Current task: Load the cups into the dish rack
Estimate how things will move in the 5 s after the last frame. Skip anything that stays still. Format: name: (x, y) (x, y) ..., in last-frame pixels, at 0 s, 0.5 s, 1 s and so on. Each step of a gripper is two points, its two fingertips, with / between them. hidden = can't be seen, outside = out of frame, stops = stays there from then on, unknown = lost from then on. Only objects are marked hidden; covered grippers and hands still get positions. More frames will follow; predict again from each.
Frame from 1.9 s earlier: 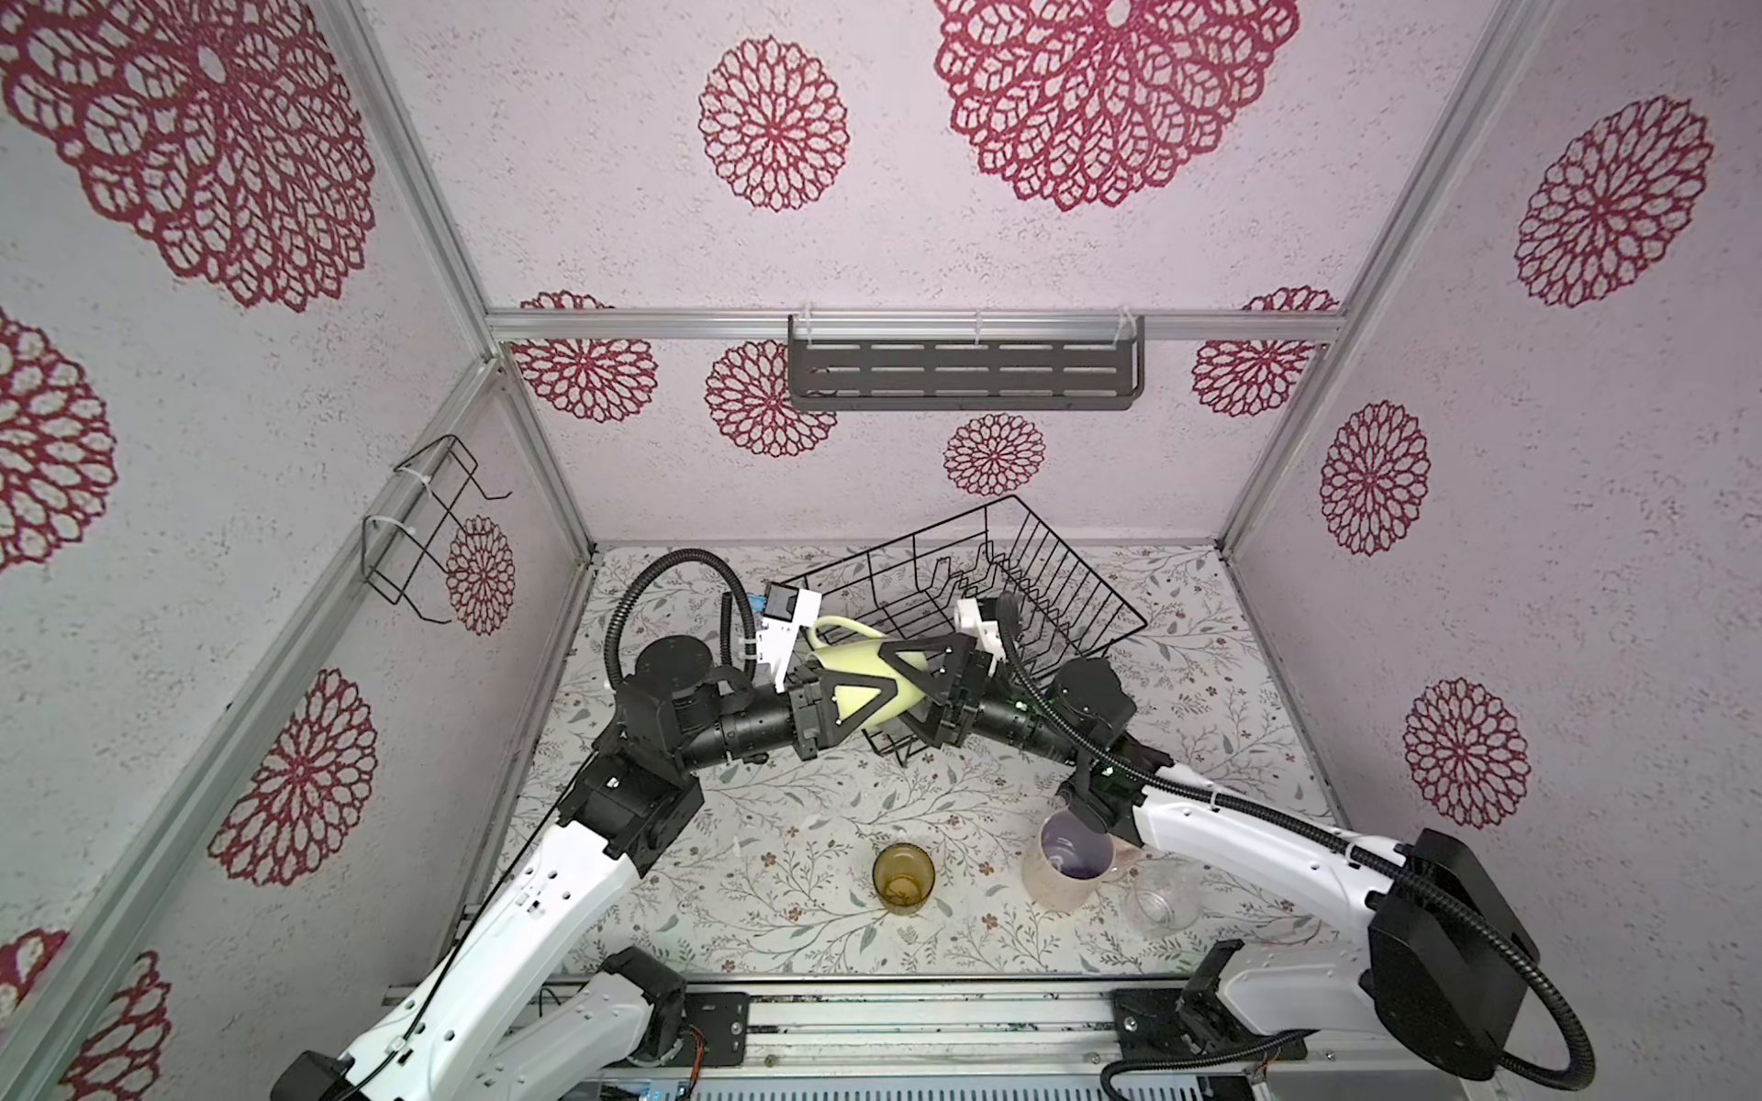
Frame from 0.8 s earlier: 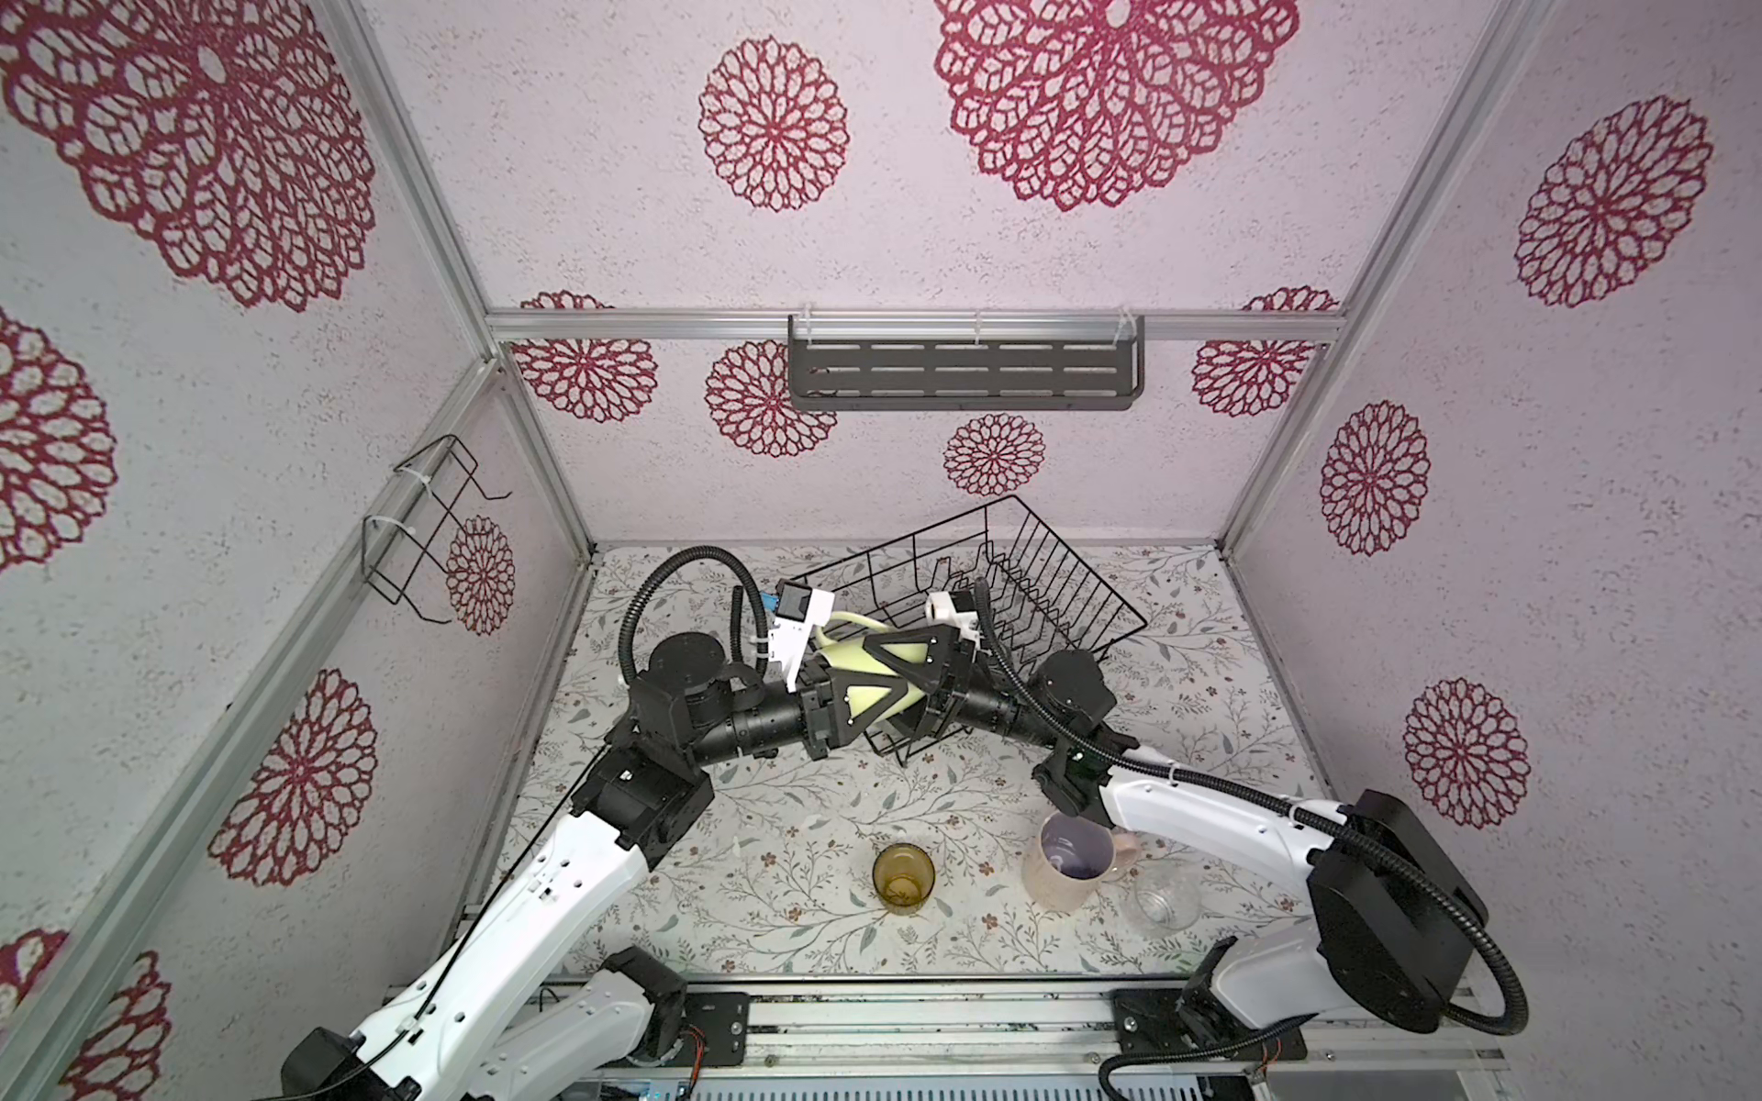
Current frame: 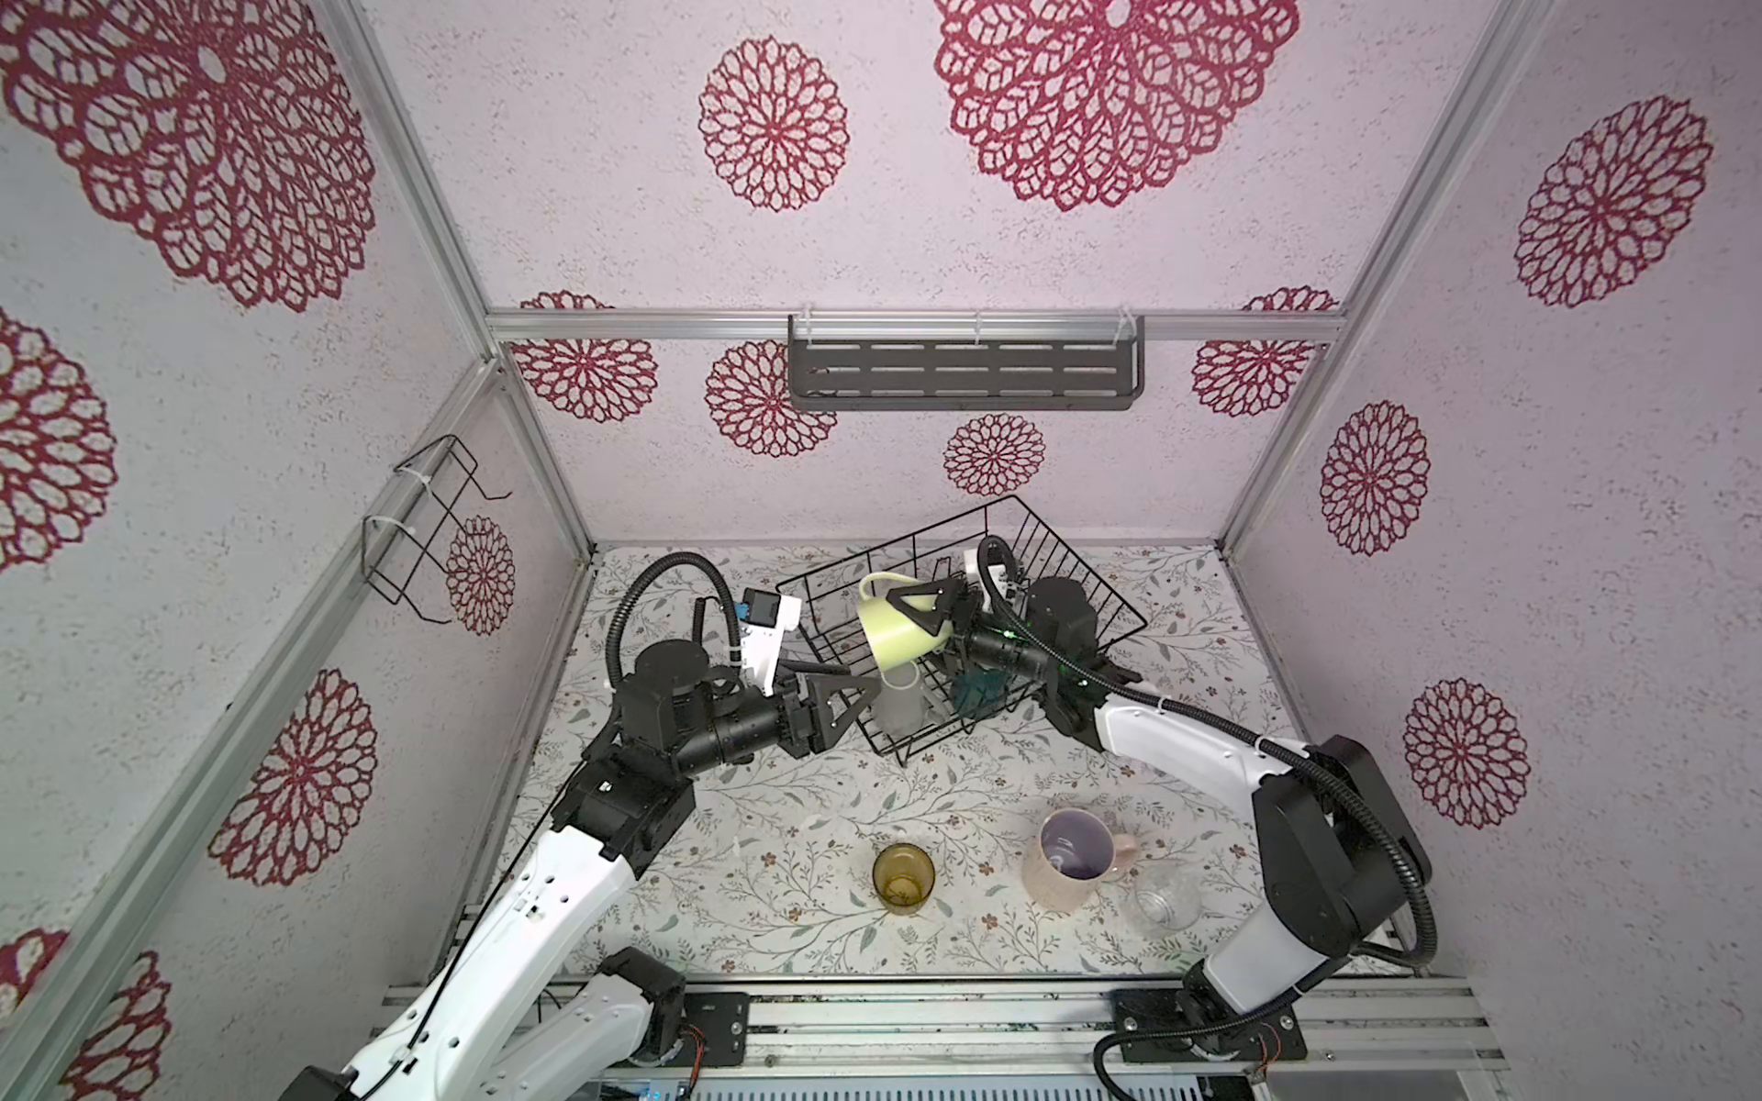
light green mug: (898, 622) (911, 606) (923, 614) (939, 621) (954, 630) stops
robot's left gripper: (849, 672)/(877, 685) (807, 695)/(843, 699) (778, 717)/(819, 713) (769, 725)/(810, 720) (778, 728)/(809, 723) (779, 728)/(809, 723) (772, 730)/(811, 722) (766, 737)/(806, 729) (763, 736)/(803, 728) (763, 734)/(803, 726) (812, 772)/(855, 769)
robot's right gripper: (889, 596)/(900, 628) (896, 586)/(941, 596) (899, 594)/(949, 588) (907, 615)/(950, 589) (934, 635)/(967, 602) (941, 652)/(967, 614) (949, 653)/(977, 611) (958, 649)/(988, 609) (951, 627)/(991, 593) (973, 613)/(1024, 593) (1062, 659)/(1136, 655)

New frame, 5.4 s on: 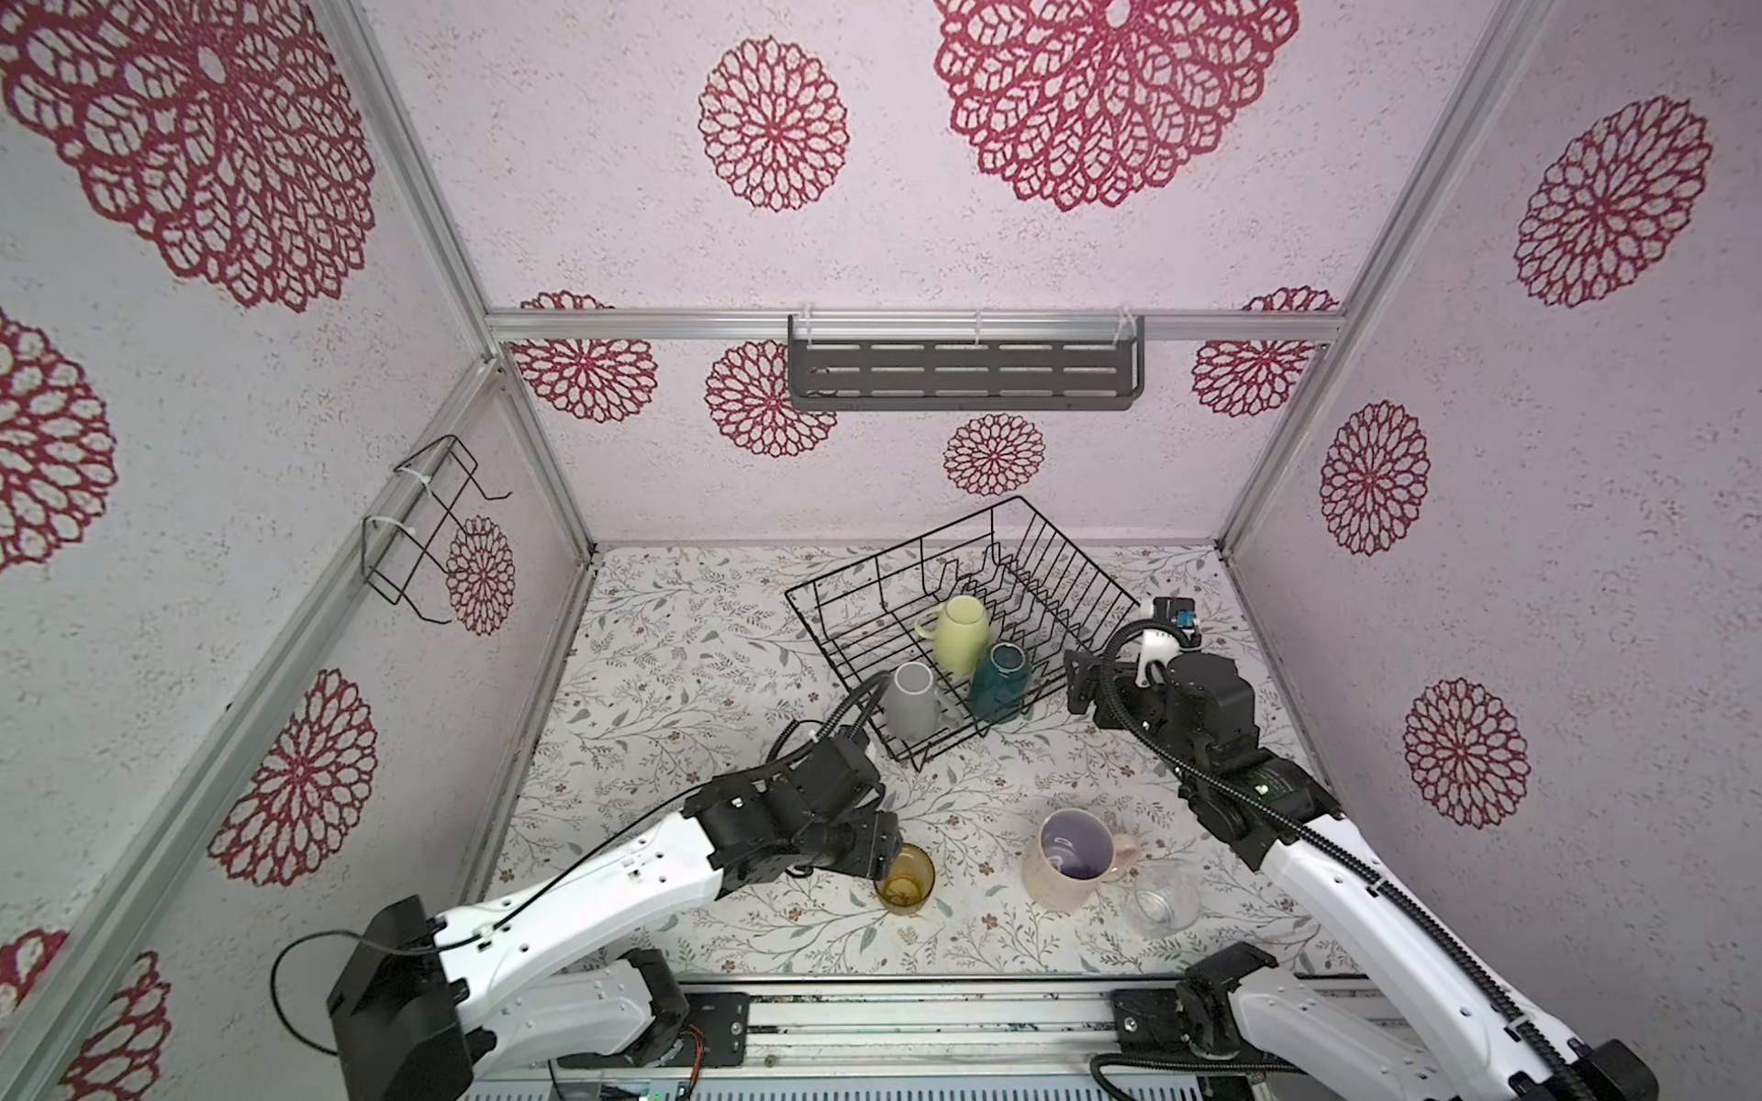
amber glass: (903, 875) (902, 873) (901, 867) (897, 822) (905, 766) (914, 734) (912, 728) (909, 718) (911, 707) (908, 664) (902, 613)
robot's left gripper: (847, 837)/(900, 846) (858, 858)/(890, 865) (871, 858)/(891, 862) (877, 820)/(883, 821) (875, 746)/(878, 746) (896, 726)/(898, 726) (896, 721)/(898, 721) (893, 715)/(897, 714) (865, 705)/(878, 699) (805, 716)/(826, 698) (752, 755)/(787, 722)
robot's right gripper: (1067, 655)/(1136, 659) (1062, 656)/(1127, 661) (1066, 654)/(1130, 659) (1056, 658)/(1115, 664) (972, 683)/(990, 696) (932, 708)/(929, 723) (912, 713)/(908, 726) (903, 722)/(904, 730) (900, 713)/(912, 712) (897, 676)/(930, 667) (888, 618)/(929, 605)

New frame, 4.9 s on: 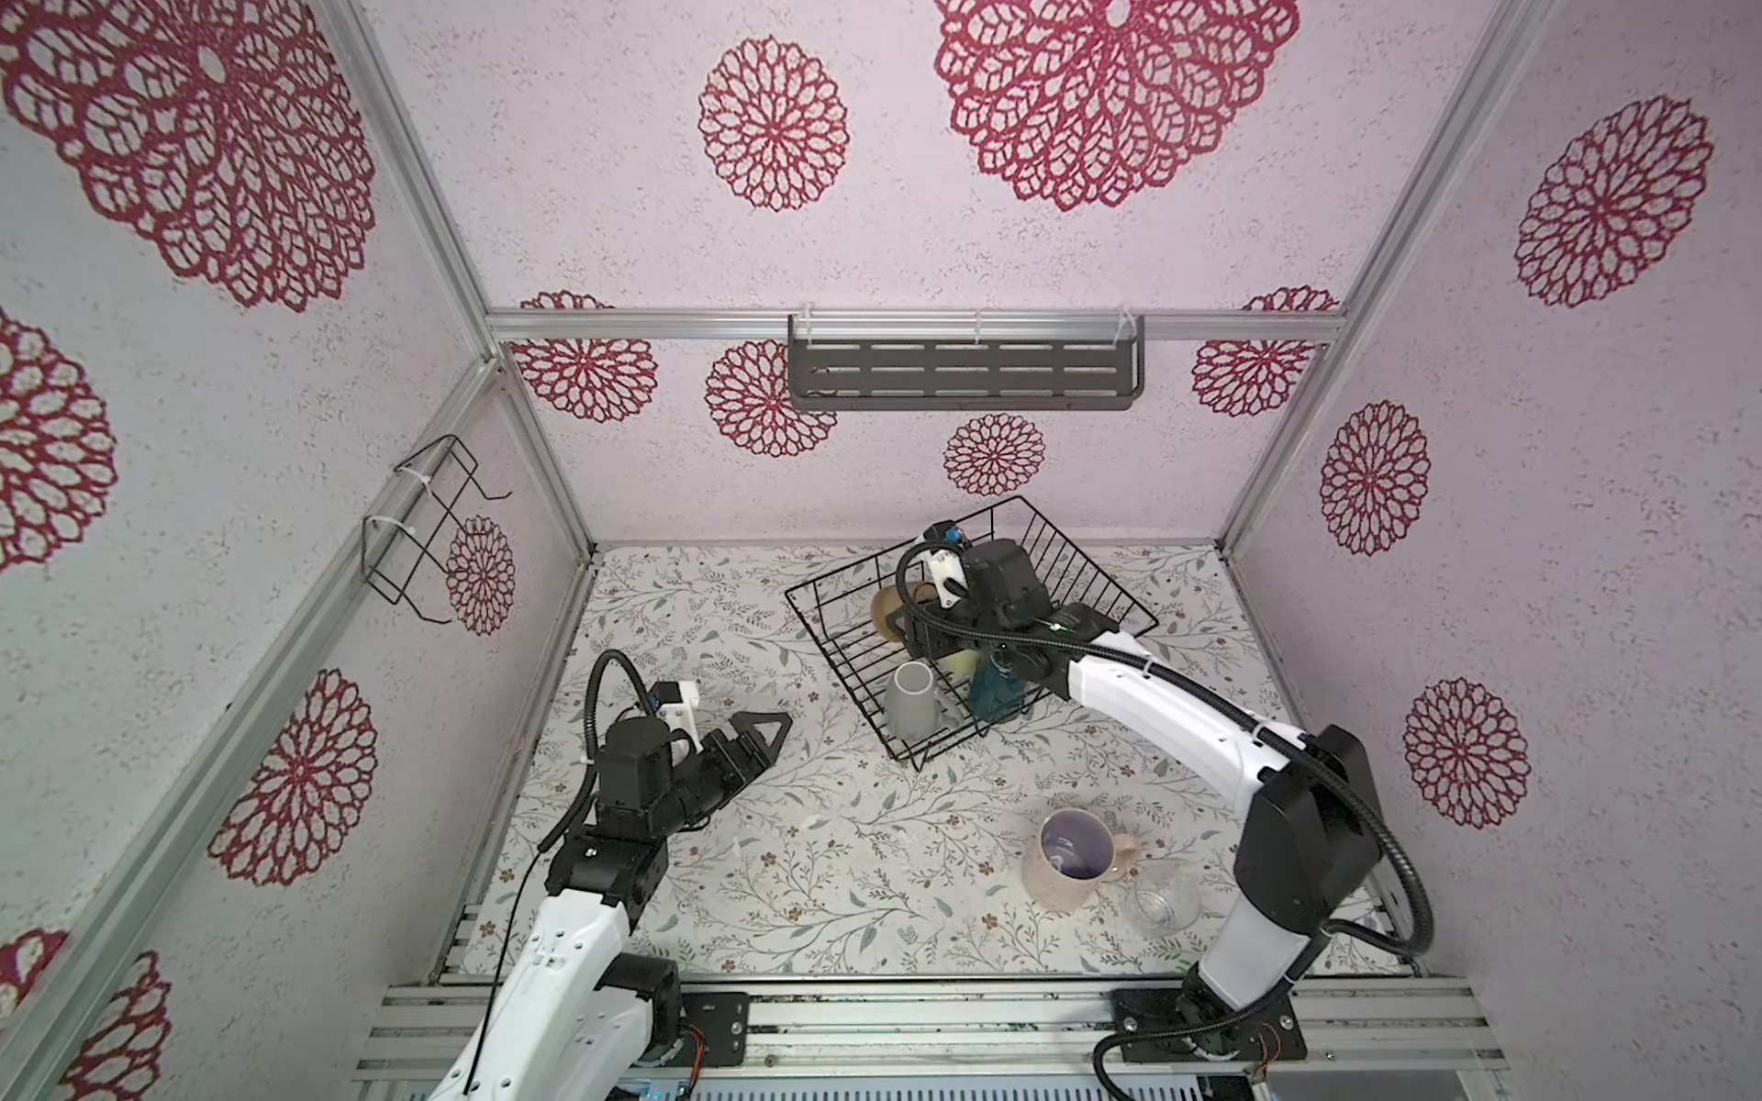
amber glass: (903, 611) (895, 625) (889, 638) (885, 649) (881, 661) stops
pink mug: (1071, 859) (1071, 859) (1071, 859) (1071, 859) (1071, 859) (1071, 859) (1071, 859) (1071, 859) (1071, 859) (1061, 859) (1009, 848)
robot's left gripper: (755, 751)/(789, 719) (738, 762)/(775, 727) (742, 771)/(778, 734) (745, 780)/(780, 740) (744, 784)/(779, 742) (747, 784)/(777, 744) (816, 797)/(855, 775) (946, 803)/(1020, 809) (994, 815)/(1069, 826) (1016, 836)/(1055, 845) (1012, 844)/(1020, 846)
robot's right gripper: (891, 620)/(931, 607) (875, 624)/(914, 609) (875, 649)/(911, 629) (872, 664)/(907, 639) (869, 673)/(903, 644) (863, 667)/(905, 635) (958, 622)/(1029, 601) (1123, 650)/(1199, 671) (1156, 648)/(1224, 687) (1146, 657)/(1212, 696) (1124, 661)/(1186, 697)

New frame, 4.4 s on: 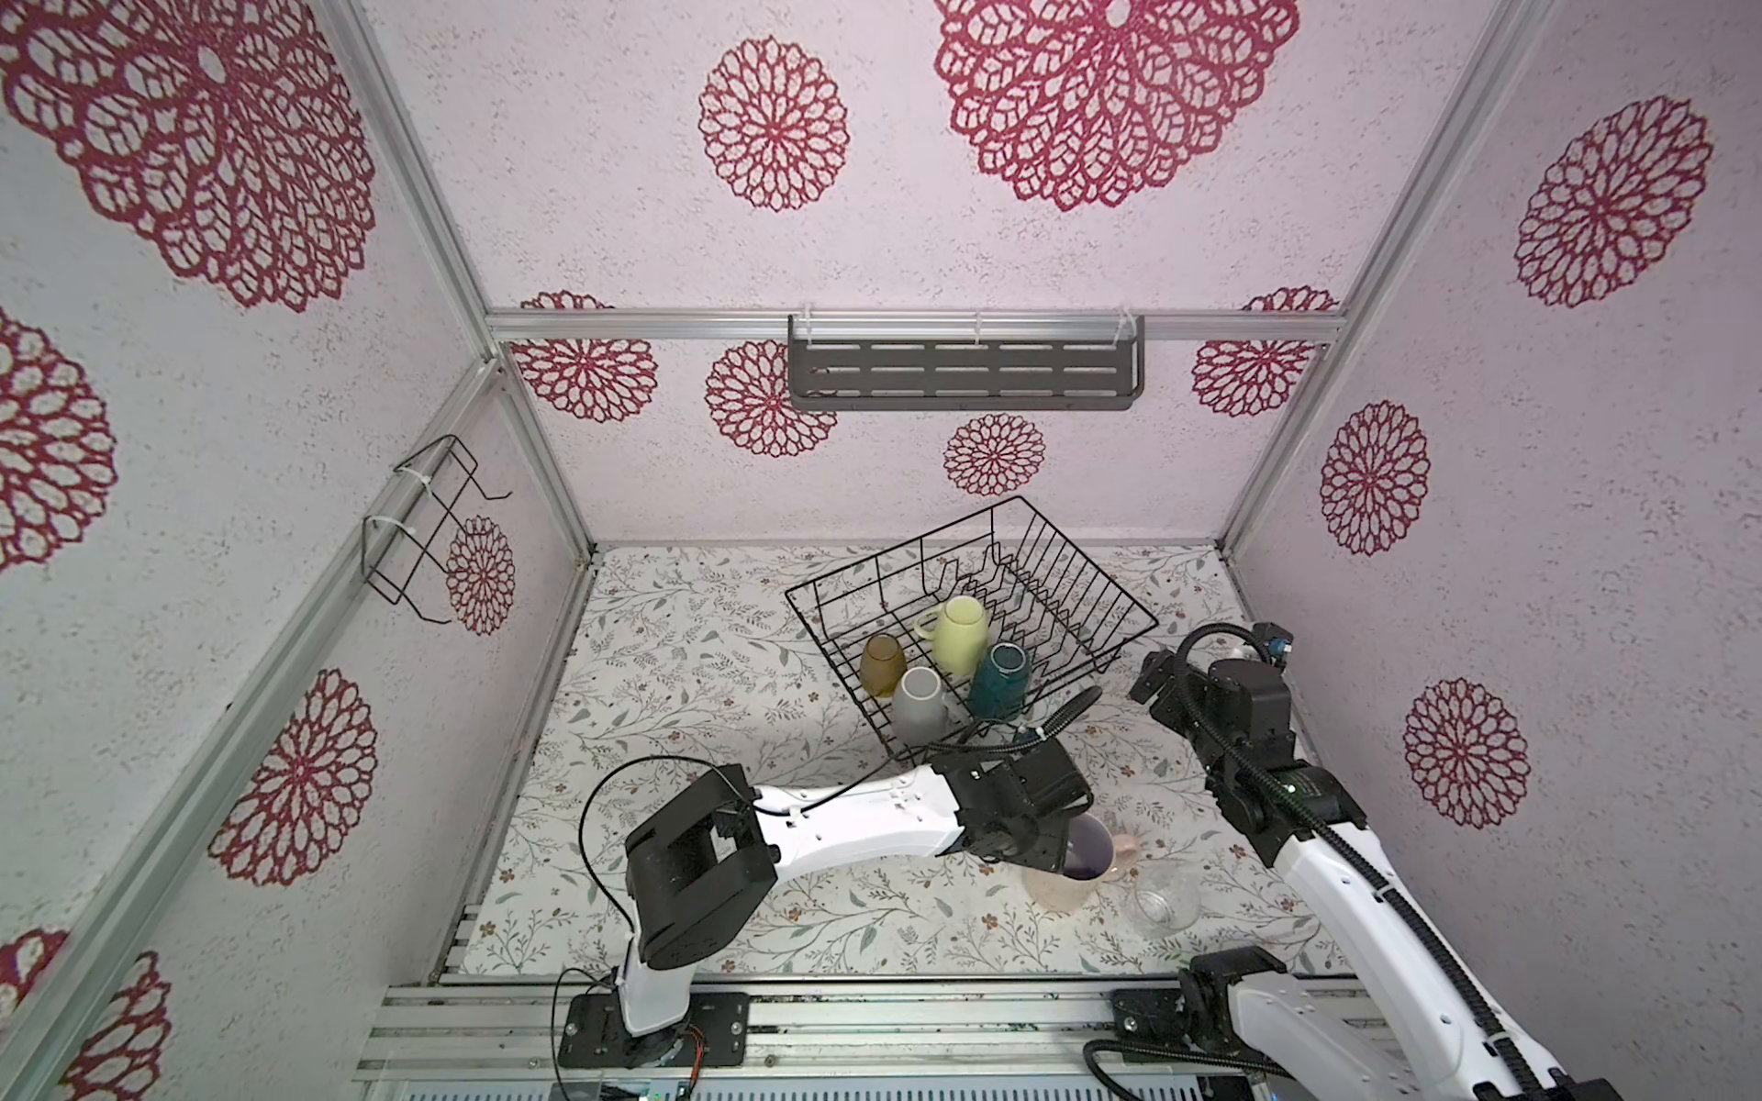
pink mug: (1071, 862) (1019, 850) (968, 839) (916, 818) (877, 796) (873, 790) (870, 776) (884, 768) (895, 775) (894, 765) (889, 751)
robot's left gripper: (1009, 837)/(1060, 848) (1016, 844)/(1024, 846) (941, 845)/(949, 847) (854, 810)/(861, 811) (831, 784)/(839, 787) (834, 776)/(841, 779) (810, 769)/(838, 779) (784, 785)/(858, 804) (770, 776)/(841, 773) (763, 786)/(823, 766) (775, 763)/(835, 735)
robot's right gripper: (1149, 658)/(1215, 698) (1130, 659)/(1192, 696) (1078, 671)/(1131, 702) (977, 712)/(1008, 750) (930, 760)/(956, 801) (898, 775)/(912, 801) (888, 769)/(894, 782) (901, 767)/(910, 775) (916, 780)/(927, 785) (912, 793)/(924, 793) (906, 761)/(918, 757)

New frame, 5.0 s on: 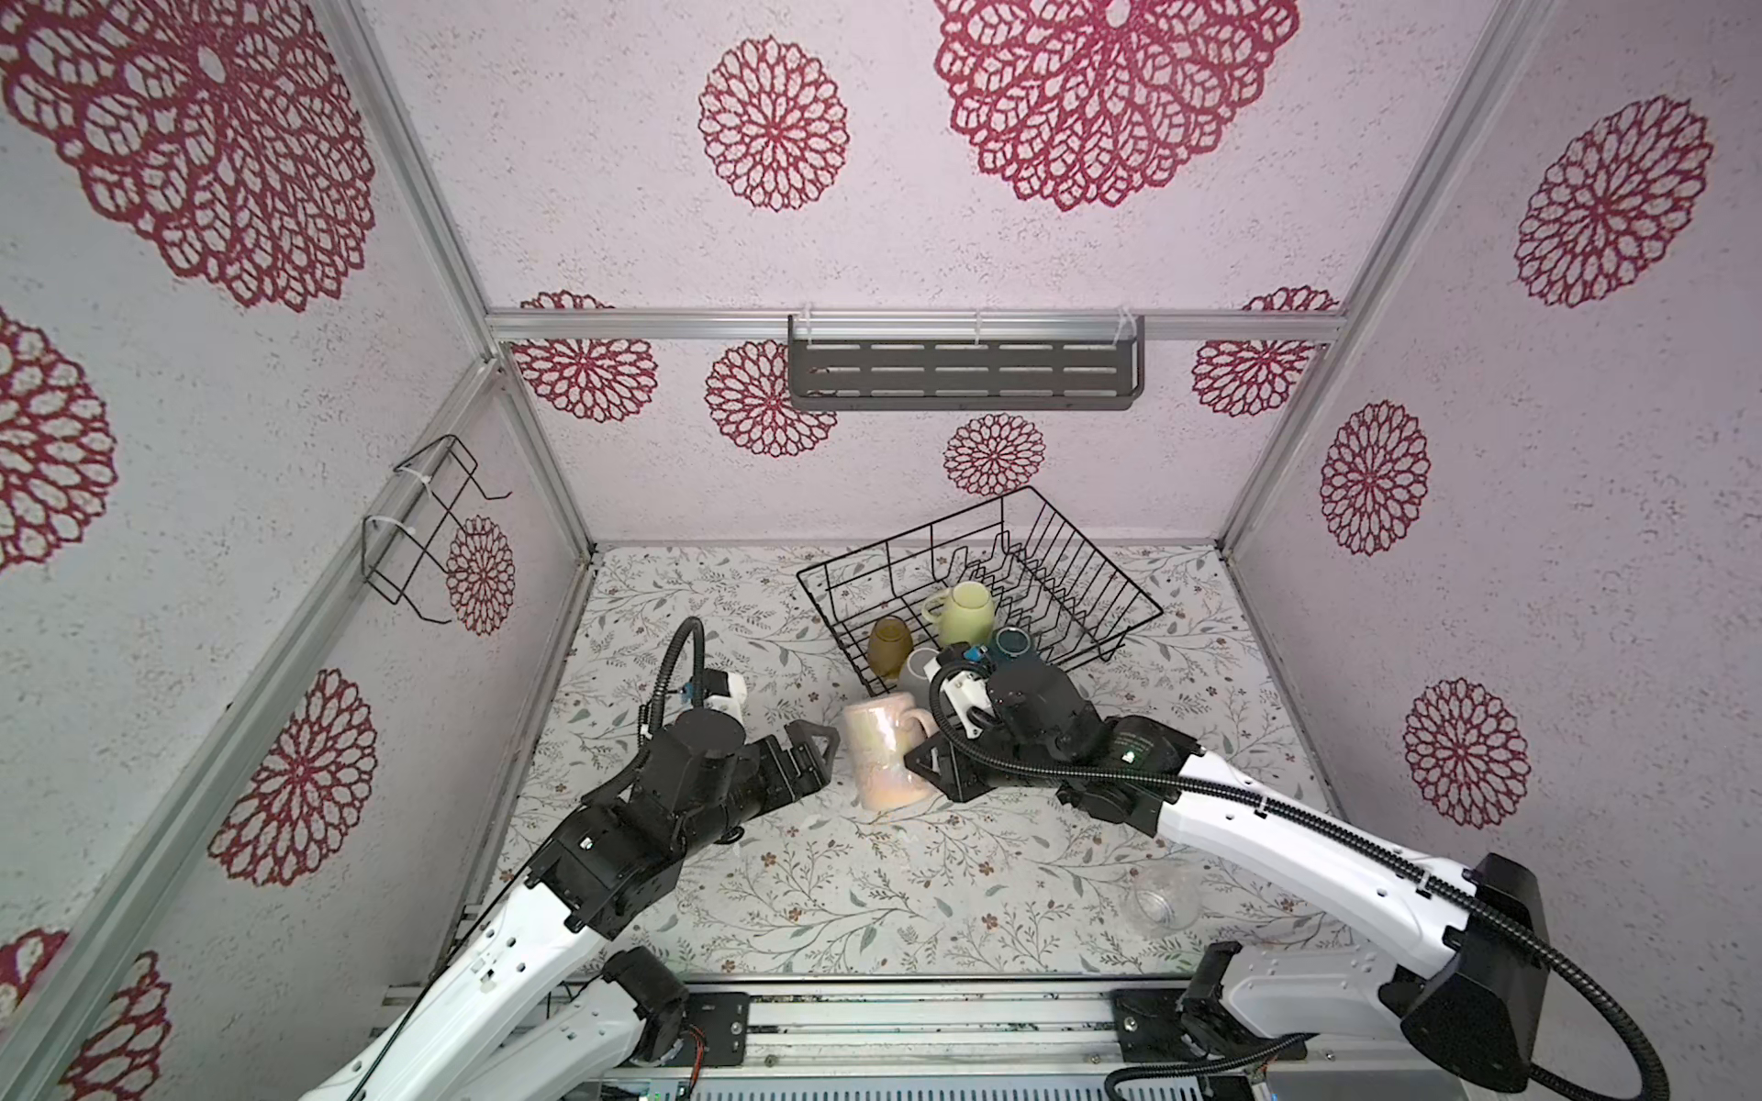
light green mug: (964, 619) (962, 620) (961, 622) (958, 626) (953, 632) (940, 656) (916, 697) (903, 716) stops
amber glass: (889, 647) (889, 647) (889, 647) (884, 651) (875, 657) (859, 682) (834, 724) (820, 740) stops
pink mug: (889, 751) (910, 676) (931, 600) (949, 568) (965, 566) (954, 573) (901, 601) (858, 630) (827, 651) (817, 661) (812, 669)
black wire dish rack: (977, 611) (977, 611) (977, 611) (974, 616) (967, 623) (952, 647) (926, 689) (914, 707) stops
grey cup: (925, 685) (925, 685) (925, 685) (919, 690) (909, 697) (891, 726) (863, 776) (848, 795) stops
teal cup: (1005, 666) (1005, 666) (1005, 666) (1000, 671) (991, 678) (977, 706) (955, 754) (942, 773) stops
robot's left gripper: (775, 763)/(835, 735) (753, 682)/(808, 646) (780, 680)/(833, 638) (822, 689)/(867, 659) (848, 672)/(861, 665) (823, 706)/(831, 702) (783, 769)/(792, 765) (744, 773)/(780, 757) (742, 708)/(799, 669) (741, 696)/(793, 652) (735, 697)/(786, 652)
robot's right gripper: (906, 762)/(918, 757) (944, 653)/(955, 647) (952, 591)/(963, 586) (973, 570)/(986, 565) (990, 581)/(1003, 577) (981, 591)/(993, 586) (920, 619)/(930, 610) (873, 652)/(881, 642) (850, 655)/(854, 644) (841, 665)/(843, 654) (836, 673)/(837, 662)

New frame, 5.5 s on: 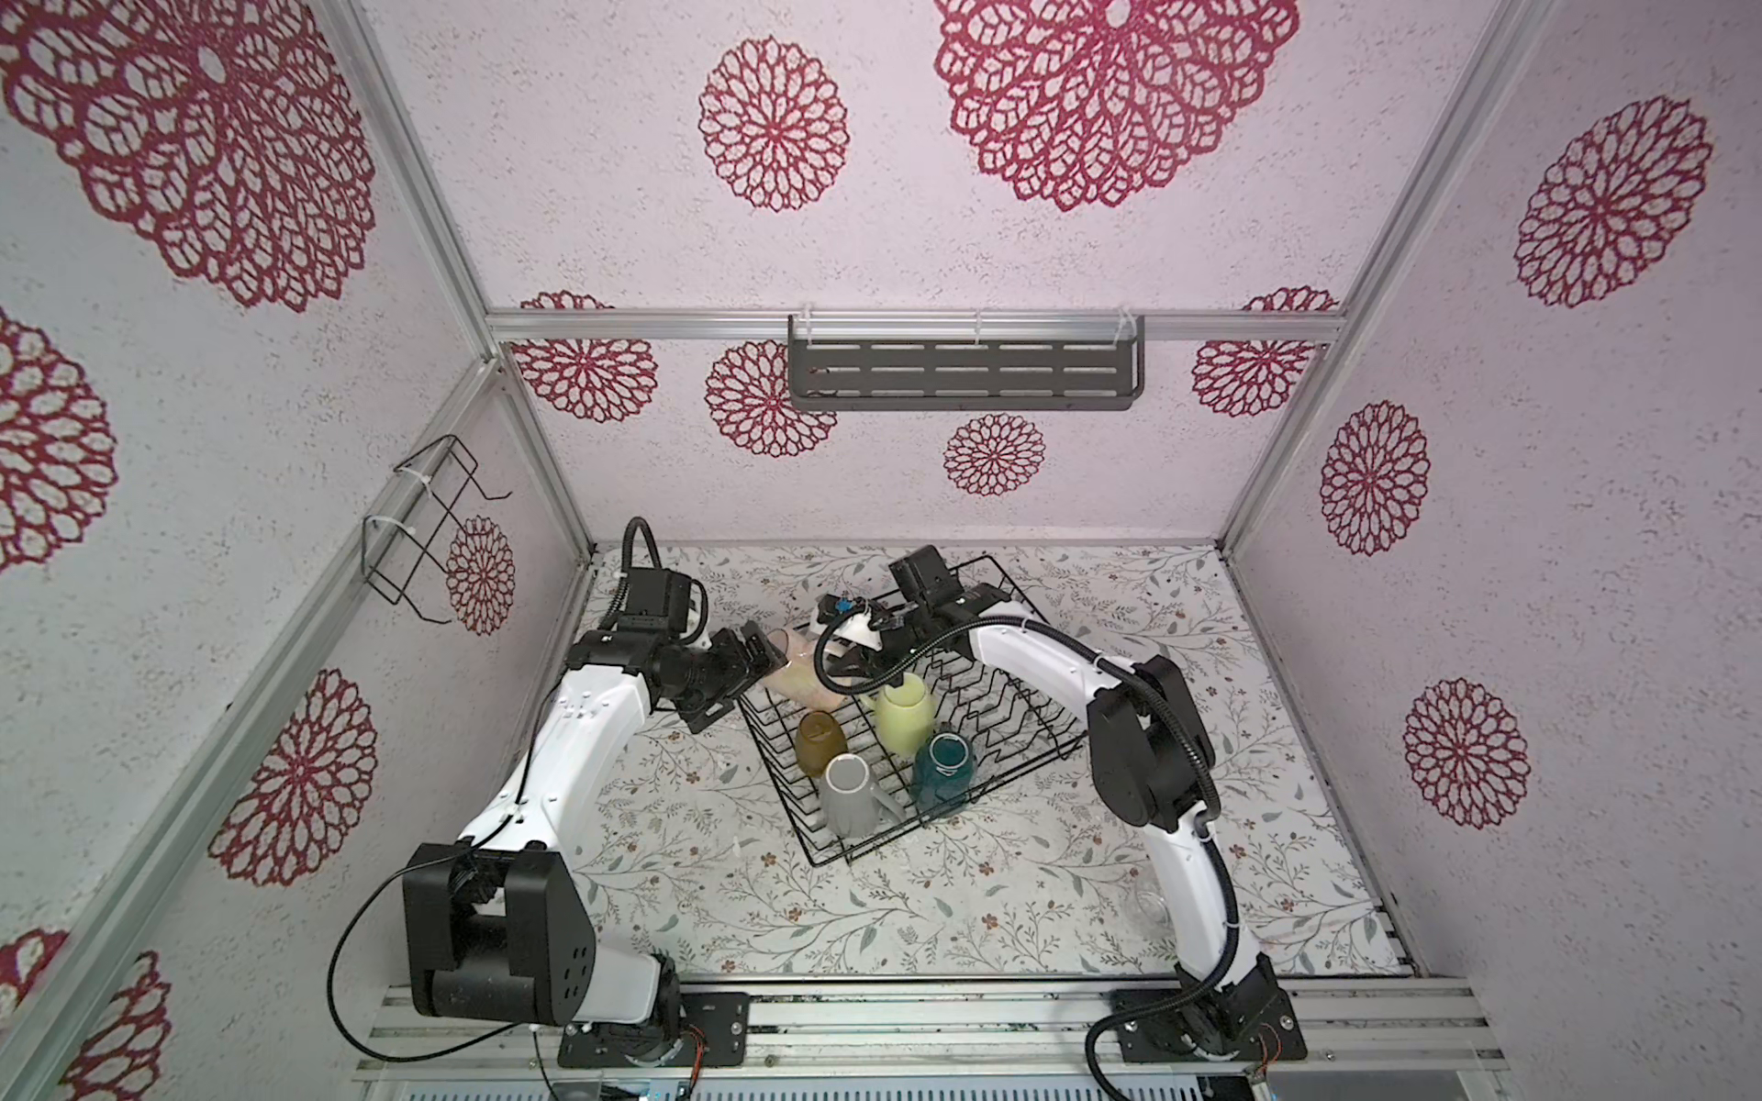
robot's left gripper: (733, 704)/(785, 660) (733, 707)/(784, 663) (732, 707)/(783, 664) (722, 705)/(776, 662) (722, 705)/(776, 663) (725, 710)/(778, 667) (729, 687)/(782, 651) (731, 626)/(791, 636) (745, 615)/(792, 668) (771, 618)/(804, 674) (781, 616)/(811, 670)
robot's right gripper: (831, 670)/(831, 659) (826, 665)/(826, 653) (827, 669)/(826, 657) (833, 670)/(831, 658) (833, 654)/(830, 639) (828, 648)/(826, 634) (822, 632)/(822, 620) (833, 615)/(833, 603) stops

